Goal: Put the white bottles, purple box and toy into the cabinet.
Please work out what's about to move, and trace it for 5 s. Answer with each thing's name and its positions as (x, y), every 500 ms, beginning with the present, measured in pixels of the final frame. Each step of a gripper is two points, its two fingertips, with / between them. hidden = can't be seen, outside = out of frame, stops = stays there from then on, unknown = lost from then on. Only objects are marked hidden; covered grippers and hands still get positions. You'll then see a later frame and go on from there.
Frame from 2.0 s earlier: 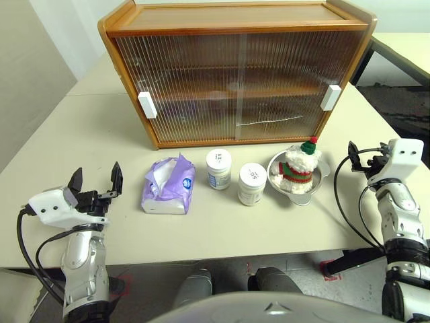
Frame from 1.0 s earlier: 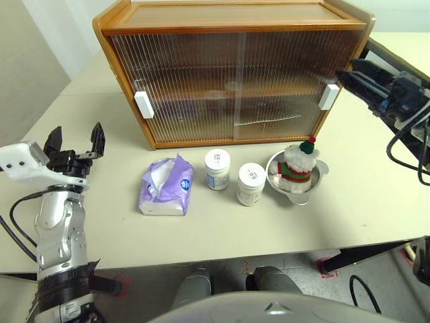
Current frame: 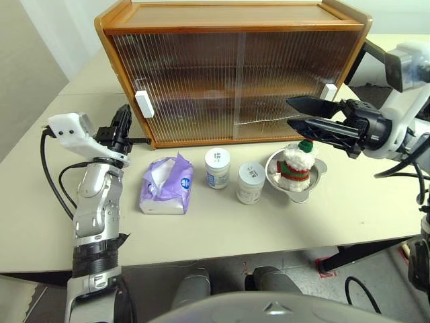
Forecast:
purple tissue pack: (166, 185) (166, 185) (166, 185) (165, 186) (165, 186) (165, 186) (166, 185) (167, 186) (167, 186) (168, 186) (170, 175)
ribbed glass sliding door: (187, 87) (188, 87) (210, 86) (252, 85) (271, 84) (271, 84) (274, 83) stops
left gripper: (125, 105)/(128, 104) (136, 104)/(140, 104) (158, 106)/(162, 106) (202, 104)/(206, 105) (212, 99)/(215, 100) (174, 86)/(183, 88) (140, 136)/(170, 146) (130, 175)/(159, 183) (135, 192)/(162, 200) (145, 190)/(165, 196) (153, 176)/(157, 178)
right gripper: (287, 122)/(286, 101) (279, 124)/(280, 102) (276, 120)/(281, 96) (276, 122)/(282, 97) (275, 123)/(282, 99) (274, 124)/(279, 101) (271, 125)/(275, 102) (268, 125)/(271, 102) stops

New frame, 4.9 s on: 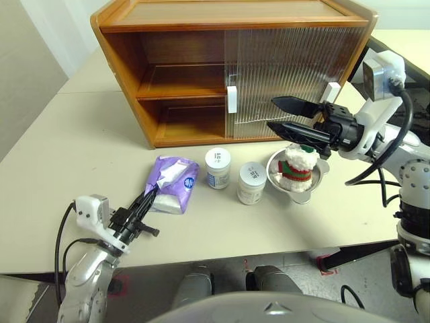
purple tissue pack: (171, 184) (166, 138) (160, 92) (167, 74) (176, 75) (180, 74) (180, 71) (178, 67) stops
left gripper: (154, 185)/(158, 186) (148, 141)/(152, 142) (142, 98)/(146, 98) (142, 76)/(153, 75) (138, 70)/(163, 66) (159, 82)/(178, 82) (175, 88)/(182, 88) (176, 84)/(180, 83) (174, 112)/(196, 122) (180, 166)/(196, 190) (196, 161)/(212, 181)

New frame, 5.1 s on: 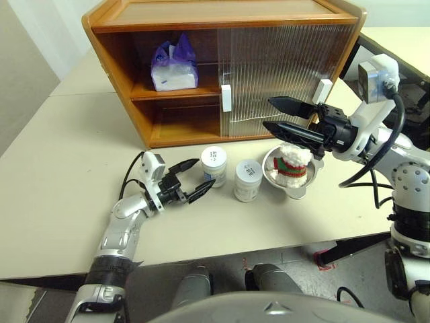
purple tissue pack: (175, 66) (172, 67) (172, 67) (171, 67) (171, 67) (172, 66) (174, 66) (165, 68) (159, 69) (162, 68) (169, 67)
white bottle with blue label: (214, 167) (213, 166) (218, 162) (210, 165) (212, 166) (197, 146) (179, 123) (187, 116) (187, 117) (185, 117) (190, 115)
ribbed glass sliding door: (269, 81) (267, 81) (267, 81) (266, 81) (265, 81) (267, 81) (268, 81) (261, 80) (255, 79) (258, 79) (264, 79)
ribbed glass sliding door with crack: (283, 81) (279, 80) (279, 80) (279, 80) (278, 80) (279, 80) (281, 80) (273, 79) (267, 78) (270, 78) (276, 78)
left gripper: (200, 159)/(216, 180) (205, 163)/(220, 179) (208, 159)/(224, 176) (204, 160)/(223, 179) (206, 156)/(227, 173) (191, 142)/(211, 151) (172, 121)/(192, 125) (177, 116)/(198, 118) (176, 114)/(199, 118) (169, 117)/(191, 120) (163, 121)/(180, 121)
right gripper: (263, 123)/(268, 100) (265, 125)/(271, 101) (265, 125)/(271, 101) (265, 124)/(271, 101) (265, 124)/(271, 100) (264, 124)/(271, 100) (263, 123)/(269, 100) (269, 125)/(277, 102) (270, 126)/(278, 102) (269, 123)/(275, 99) (265, 123)/(271, 99)

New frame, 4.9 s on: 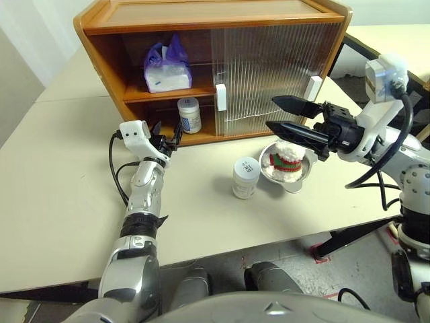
white bottle with blue label: (189, 116) (194, 114) (198, 114) (201, 113) (207, 112) stops
white bottle with pale label: (246, 178) (249, 178) (246, 178) (244, 178) (245, 178) (245, 177) (246, 176) (245, 176) (244, 175) (217, 156) (192, 135)
left gripper: (161, 121)/(181, 121) (173, 119)/(177, 119) (173, 120)/(182, 123) (174, 121)/(188, 126) (181, 131)/(204, 145) (206, 148)/(222, 169) (232, 164)/(240, 193) (240, 163)/(248, 190) (242, 166)/(251, 187) (213, 150)/(227, 165) (186, 131)/(204, 140)

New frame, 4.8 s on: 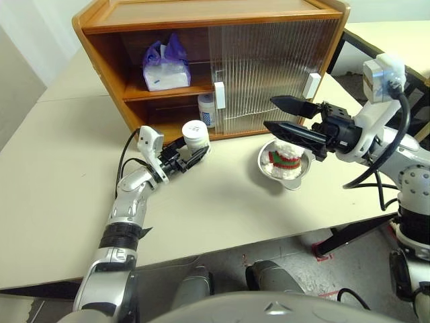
purple tissue pack: (167, 66) (170, 66) (172, 65) (172, 65) (174, 65) (176, 64) (180, 63) (182, 64) (177, 64) (176, 63) (180, 62)
white bottle with blue label: (208, 110) (210, 110) (212, 110) (212, 110) (213, 109) (215, 109) (218, 108) (220, 109) (216, 109) (215, 108) (219, 108)
white bottle with pale label: (197, 141) (184, 127) (176, 118) (174, 116) (174, 115) (176, 115) (179, 114) stops
ribbed glass sliding door: (261, 77) (263, 77) (264, 77) (265, 77) (266, 77) (268, 77) (273, 77) (275, 77) (262, 77) (232, 78) (193, 80)
ribbed glass sliding door with crack: (273, 76) (276, 76) (277, 76) (277, 76) (278, 76) (280, 76) (286, 76) (288, 77) (282, 76) (283, 74) (289, 75)
left gripper: (192, 135)/(209, 146) (177, 124)/(196, 130) (167, 116)/(188, 119) (166, 111)/(188, 113) (161, 105)/(185, 107) (152, 111)/(179, 115) (219, 113)/(227, 116) (249, 95)/(253, 97) (231, 87)/(235, 87) (198, 88)/(202, 88) (158, 101)/(162, 101)

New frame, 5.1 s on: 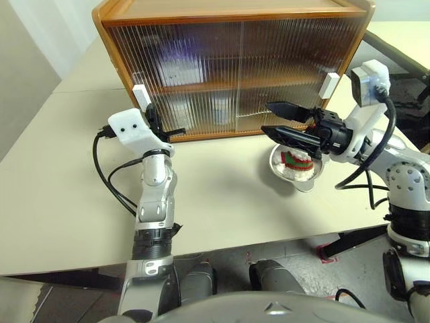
purple tissue pack: (181, 62) (185, 61) (182, 62) (173, 64) (172, 64) (175, 63) (176, 63) (178, 62) (181, 62) (177, 63) (171, 65)
ribbed glass sliding door: (185, 81) (189, 80) (186, 81) (177, 84) (176, 84) (179, 83) (180, 82) (182, 82) (185, 81) (181, 83) (175, 84)
ribbed glass sliding door with crack: (290, 75) (294, 75) (290, 76) (280, 76) (280, 75) (276, 76) (246, 77) (212, 79) (205, 80) (200, 81) (194, 82)
left gripper: (149, 104)/(153, 104) (175, 94)/(196, 101) (182, 96)/(207, 114) (184, 102)/(208, 125) (182, 109)/(208, 133) (178, 112)/(206, 136) (177, 112)/(206, 136) (176, 112)/(205, 136) (181, 109)/(209, 133) (189, 106)/(215, 130) (191, 105)/(217, 129)
right gripper: (261, 128)/(265, 105) (260, 126)/(264, 104) (270, 122)/(279, 103) (301, 111)/(311, 103) (325, 95)/(329, 92) (322, 87)/(324, 84) (292, 90)/(294, 87) (259, 94)/(262, 91) (276, 87)/(280, 84) (301, 102)/(317, 96) (300, 131)/(322, 125)

